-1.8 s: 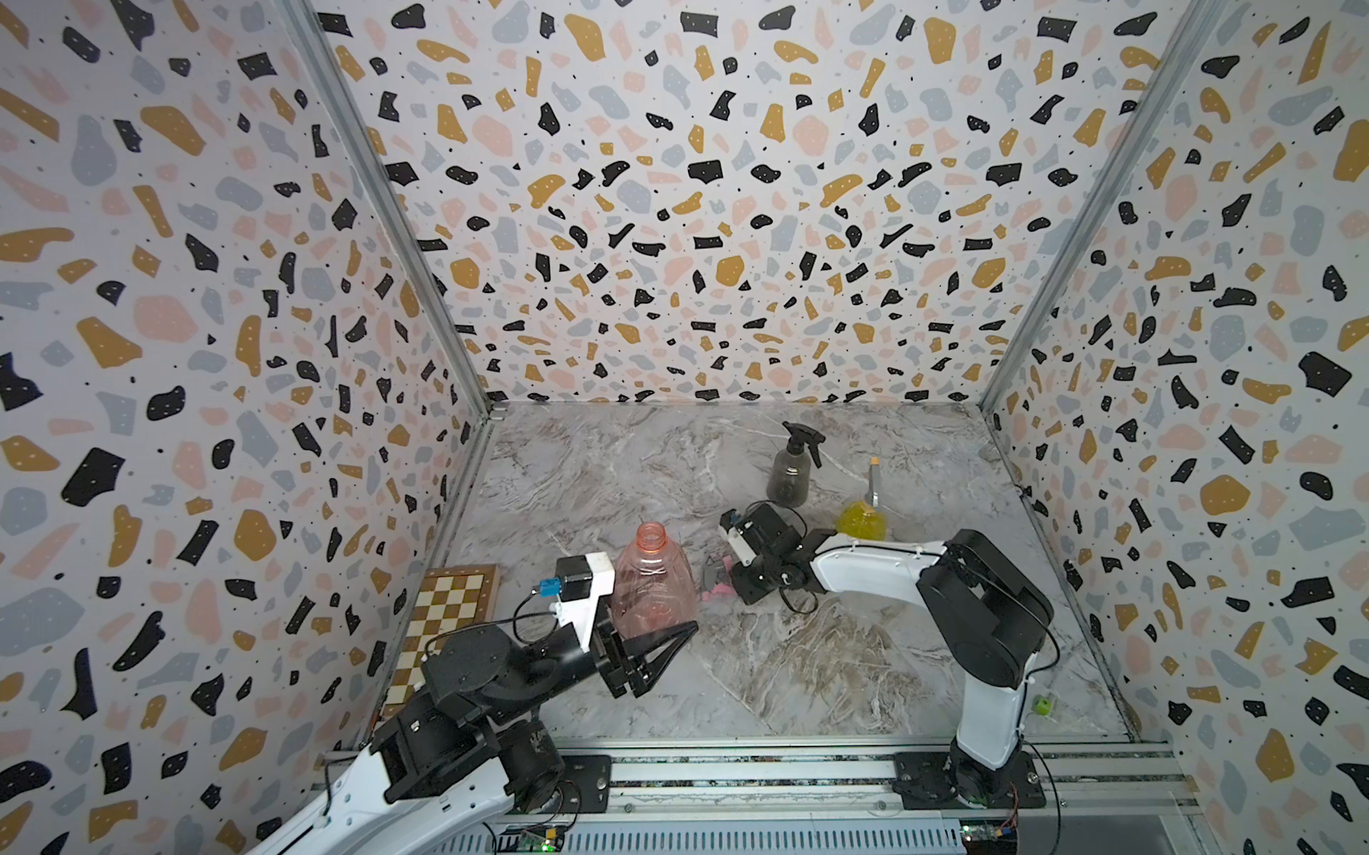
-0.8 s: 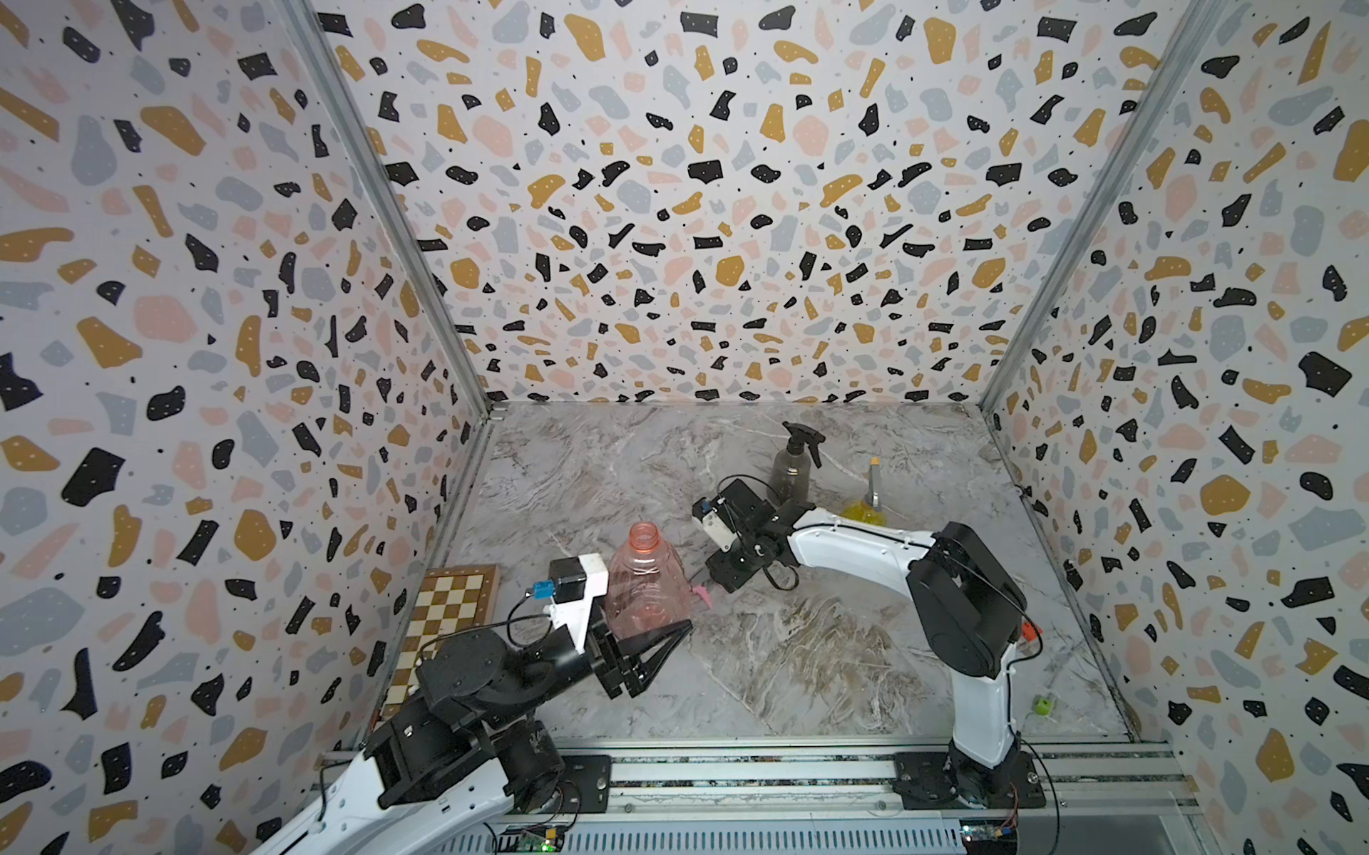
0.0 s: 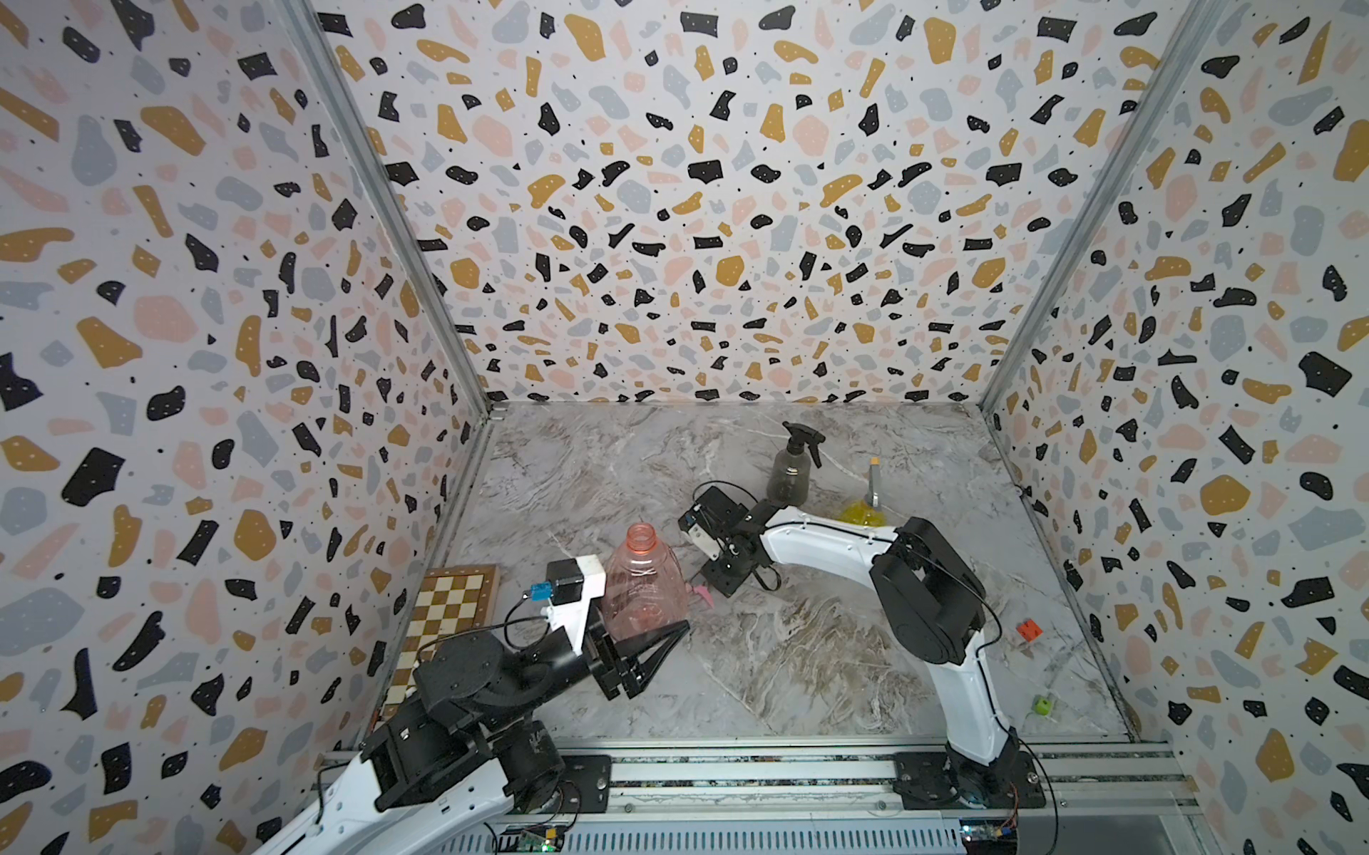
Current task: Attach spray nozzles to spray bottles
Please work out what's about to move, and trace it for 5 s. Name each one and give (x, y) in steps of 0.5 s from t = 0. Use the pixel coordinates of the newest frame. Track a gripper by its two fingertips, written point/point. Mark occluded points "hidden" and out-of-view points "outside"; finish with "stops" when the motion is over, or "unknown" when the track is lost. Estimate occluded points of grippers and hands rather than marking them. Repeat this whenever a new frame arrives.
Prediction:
translucent pink bottle: (642, 581) (642, 581) (661, 573) (699, 577) (722, 590) (745, 602) (734, 593) (726, 590) (725, 592) (721, 608) (735, 623)
pink and grey spray nozzle: (702, 581) (702, 579) (714, 526) (747, 473) (752, 467) (757, 460) (743, 493) (726, 534) (735, 537) (758, 571) (735, 563)
robot's left gripper: (658, 573)/(688, 620) (658, 573)/(688, 619) (672, 568)/(703, 612) (729, 571)/(752, 621) (757, 584)/(774, 637) (759, 590)/(773, 646) (750, 578)/(765, 635) (744, 570)/(760, 629) (742, 573)/(757, 633) (744, 589)/(756, 650) (755, 609)/(760, 672)
robot's right gripper: (715, 584)/(731, 565) (713, 584)/(723, 572) (723, 523)/(735, 512) (789, 453)/(800, 438) (809, 459)/(811, 433) (762, 460)/(763, 436) (751, 490)/(750, 465) (731, 530)/(729, 506) (731, 557)/(728, 515) (767, 590)/(765, 523) (751, 575)/(754, 514)

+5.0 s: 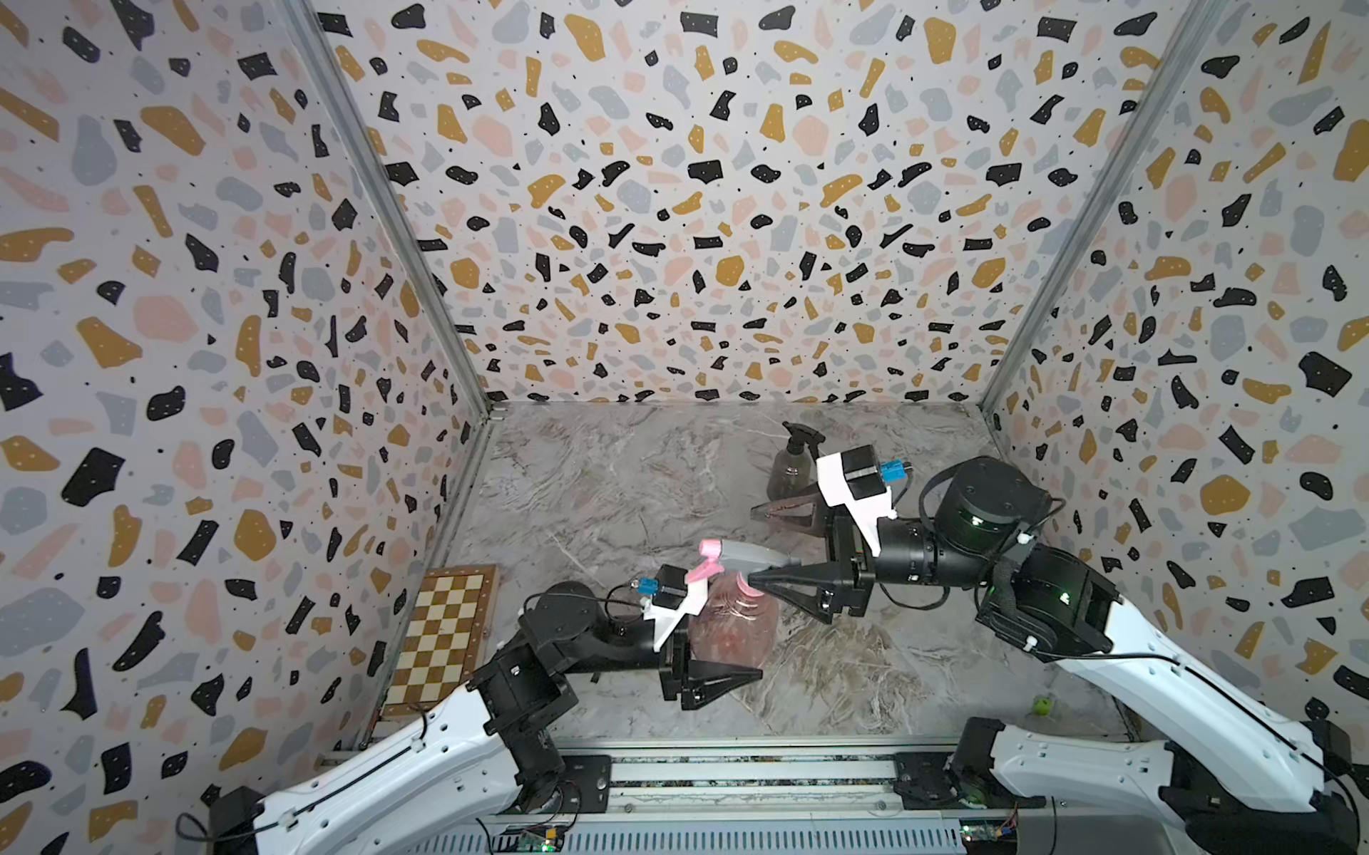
translucent pink bottle: (736, 624) (738, 620) (734, 613) (729, 599) (722, 586) (717, 580) (721, 584) (723, 588) (734, 615) stops
pink and grey spray nozzle: (734, 562) (734, 547) (740, 534) (729, 519) (725, 506) (724, 503) (729, 507) (727, 509) (740, 535) stops
robot's left gripper: (755, 609)/(760, 673) (754, 606)/(760, 668) (748, 598)/(758, 659) (743, 589)/(757, 649) (726, 567)/(751, 620) (725, 566)/(751, 618) (732, 565)/(755, 620) (736, 568)/(756, 626) (752, 593)/(761, 659) stops
robot's right gripper: (750, 574)/(753, 513) (750, 566)/(749, 537) (753, 555)/(754, 537) (744, 547)/(745, 529) (727, 533)/(735, 520) (715, 536)/(738, 513) (743, 554)/(771, 508) (750, 554)/(770, 508) (766, 593)/(766, 538) (750, 594)/(747, 551) (745, 588)/(744, 561)

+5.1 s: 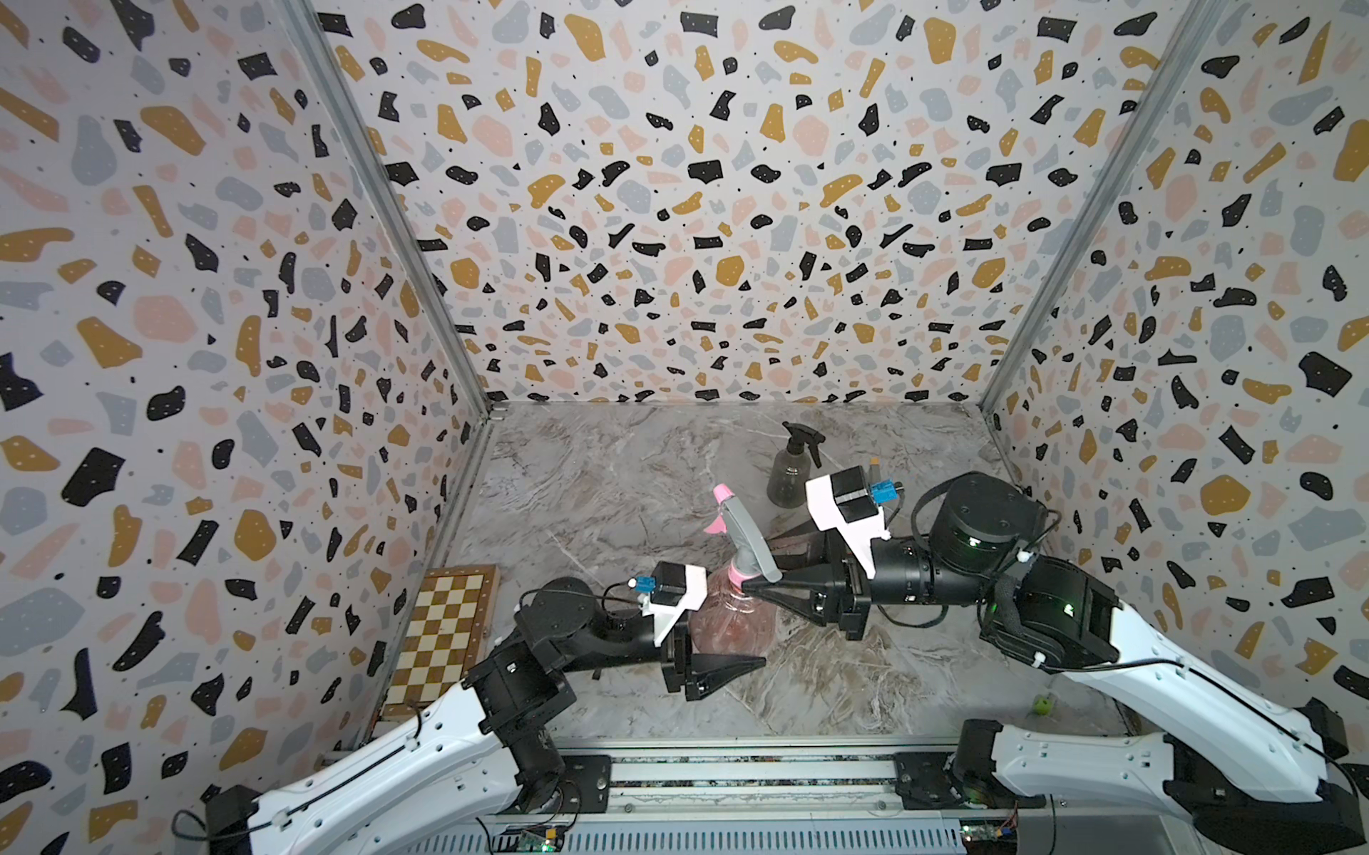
translucent pink bottle: (734, 616) (725, 601) (720, 595) (722, 596) (724, 599) (728, 601) (732, 599) (732, 594) (732, 606) (739, 644) (742, 645)
pink and grey spray nozzle: (740, 534) (743, 520) (757, 516) (771, 529) (762, 525) (755, 520) (752, 519) (740, 512) (742, 521) (757, 558) (773, 567)
robot's left gripper: (753, 591)/(763, 655) (734, 572)/(756, 628) (734, 569)/(756, 627) (738, 574)/(757, 634) (739, 576)/(756, 639) (740, 580)/(756, 643) (744, 580)/(761, 641) (744, 575)/(763, 634) (746, 579)/(762, 640) (766, 627)/(759, 699) (771, 629)/(764, 699)
robot's right gripper: (742, 588)/(742, 561) (723, 565)/(735, 545) (722, 587)/(744, 546) (762, 613)/(781, 551) (806, 572)/(830, 510) (777, 550)/(784, 514) (760, 569)/(761, 521) (753, 589)/(749, 553) (768, 544)/(780, 491) (799, 572)/(785, 499) (781, 602)/(759, 546)

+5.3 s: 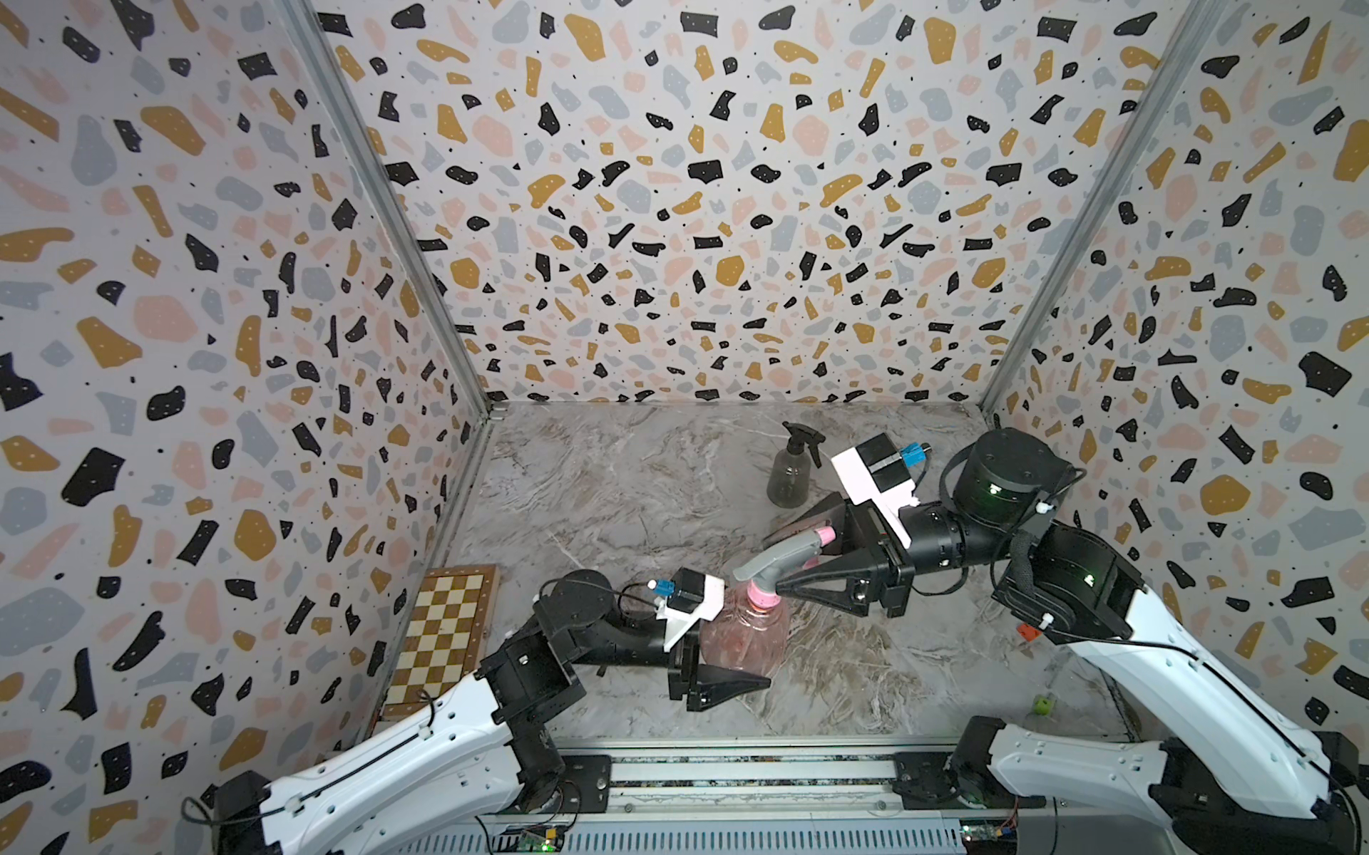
translucent pink bottle: (744, 633) (741, 618) (735, 602) (731, 597) (724, 584) (714, 568) (713, 562) (718, 574) (726, 594) (733, 609) (736, 616)
pink and grey spray nozzle: (783, 562) (777, 553) (765, 538) (760, 534) (753, 523) (746, 509) (740, 510) (737, 528) (735, 551) (735, 568) (737, 574)
robot's left gripper: (767, 613)/(768, 679) (758, 599)/(767, 662) (746, 584)/(763, 643) (741, 580)/(761, 636) (738, 571)/(759, 628) (722, 551)/(751, 602) (714, 545)/(747, 591) (712, 542)/(746, 586) (720, 554)/(749, 605) (753, 596)/(762, 660) (758, 604)/(763, 670)
robot's right gripper: (777, 587)/(765, 548) (746, 574)/(746, 554) (733, 547)/(738, 531) (717, 544)/(743, 500) (762, 538)/(791, 480) (758, 570)/(784, 511) (743, 590)/(763, 531) (709, 631)/(722, 564) (782, 587)/(790, 538) (776, 597)/(771, 544) (760, 600)/(752, 550)

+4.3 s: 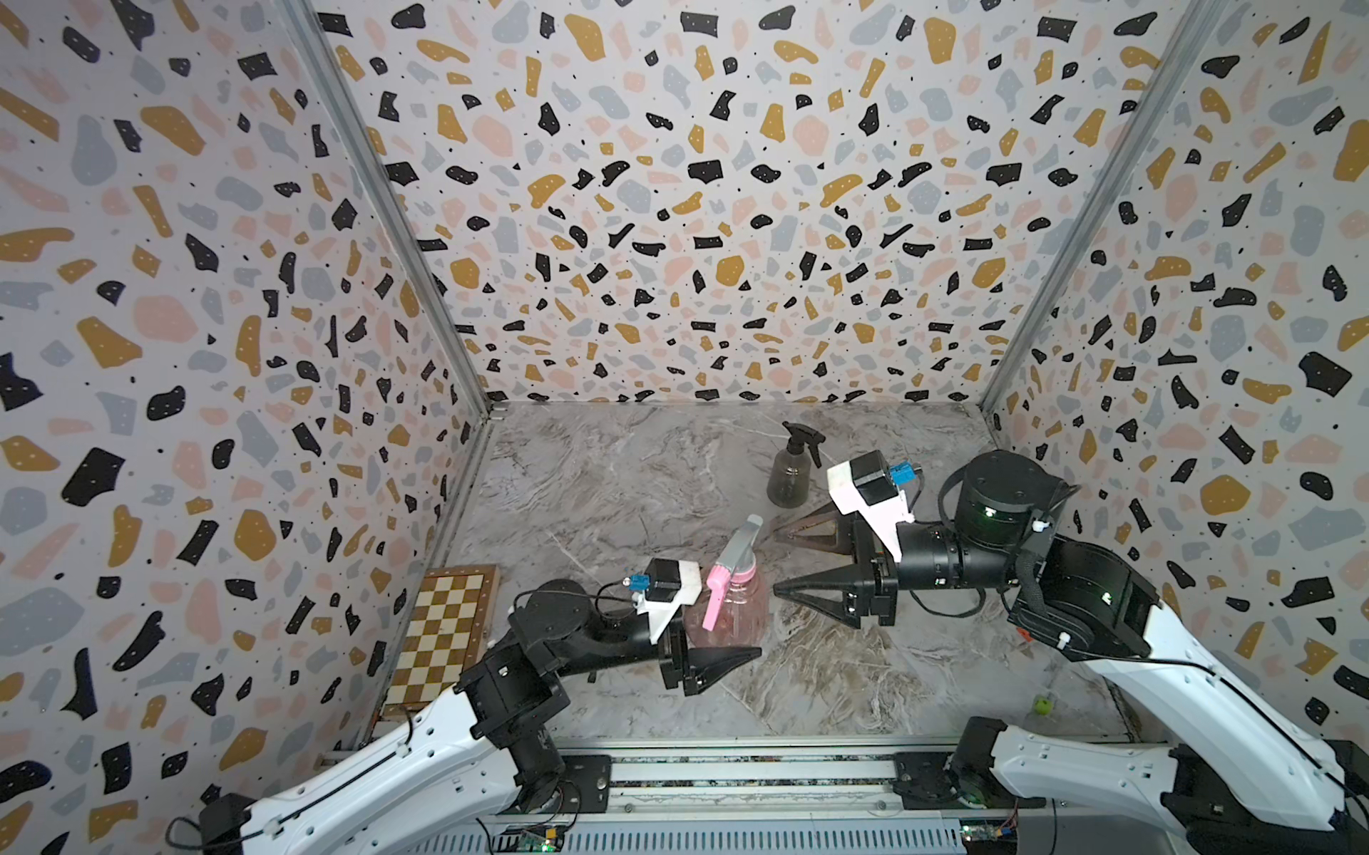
pink and grey spray nozzle: (734, 566) (737, 572) (739, 578) (742, 584) (732, 565) (722, 543) (723, 535) (728, 539) (732, 547) (729, 556) (719, 515)
robot's left gripper: (745, 584)/(759, 647) (757, 603)/(763, 669) (759, 605)/(764, 670) (759, 604)/(764, 669) (747, 592)/(759, 655) (728, 563)/(754, 616) (728, 561)/(754, 614) (744, 591)/(757, 654) (748, 597)/(758, 662) (749, 595)/(759, 660) (728, 563)/(754, 616)
robot's right gripper: (775, 589)/(774, 539) (762, 600)/(755, 548) (757, 600)/(747, 553) (749, 600)/(742, 570) (737, 590)/(734, 562) (715, 558)/(726, 538) (716, 584)/(741, 537) (769, 591)/(768, 528) (755, 607)/(744, 553) (740, 595)/(736, 565) (715, 559)/(723, 537)

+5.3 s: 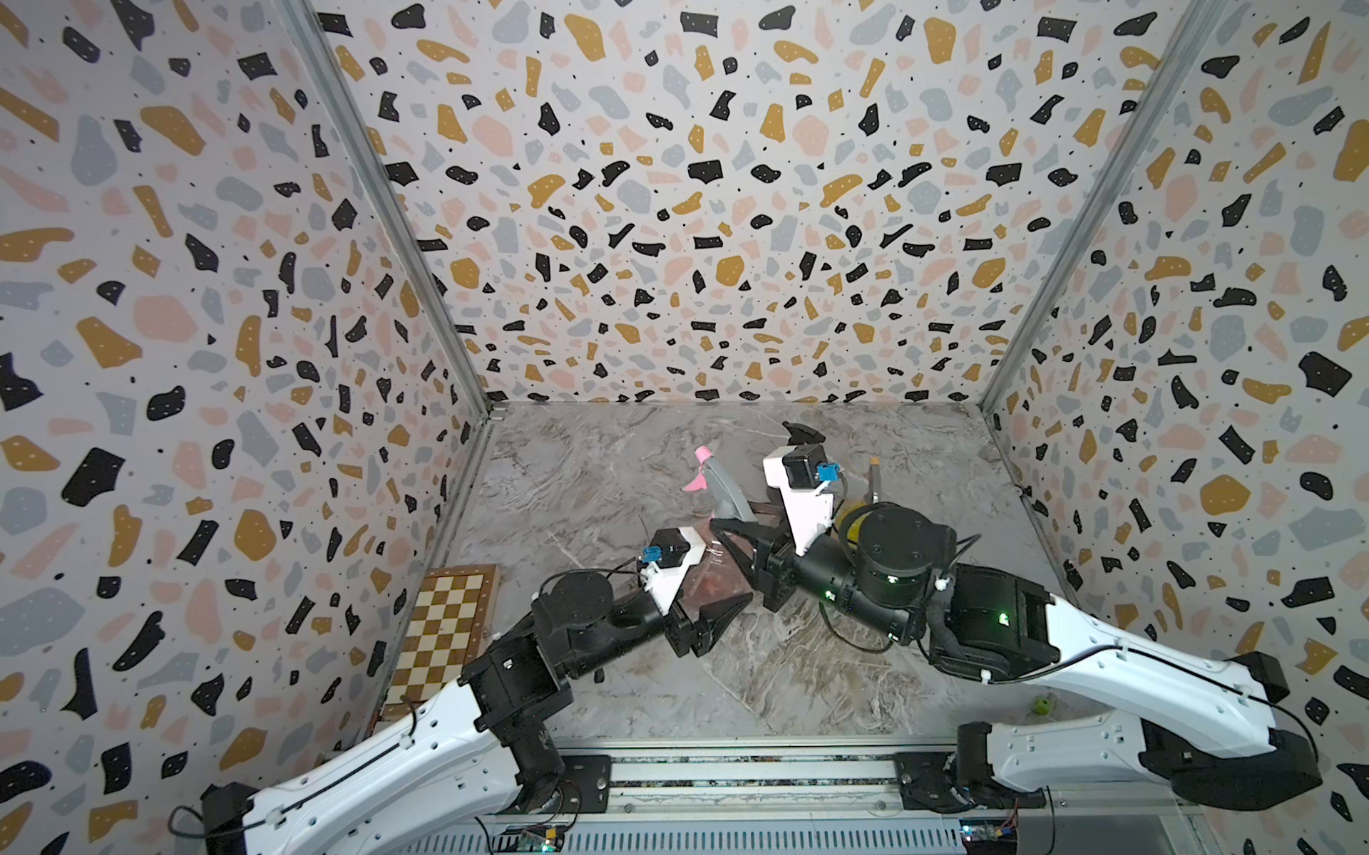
translucent pink bottle: (710, 564) (719, 573) (729, 622) (734, 656) (739, 646) (738, 632) (735, 622) (732, 616) (732, 604) (733, 580) (734, 558)
pink and grey spray nozzle: (719, 483) (727, 494) (742, 543) (757, 583) (764, 575) (765, 570) (760, 566) (757, 560) (756, 546) (760, 523) (764, 500)
robot's left gripper: (716, 549)/(750, 592) (727, 557)/(754, 608) (751, 600)/(758, 667) (767, 635)/(758, 706) (768, 624)/(764, 693) (764, 605)/(767, 674) (759, 591)/(769, 656) (756, 587)/(767, 652) (751, 575)/(768, 637) (737, 549)/(767, 597) (735, 543)/(767, 590)
robot's right gripper: (709, 529)/(726, 515) (748, 599)/(765, 539) (771, 599)/(773, 525) (788, 611)/(768, 524) (780, 635)/(755, 552) (776, 684)/(753, 590) (742, 651)/(744, 574) (730, 614)/(736, 567) (730, 585)/(735, 556) (725, 539)/(739, 522) (764, 571)/(789, 517)

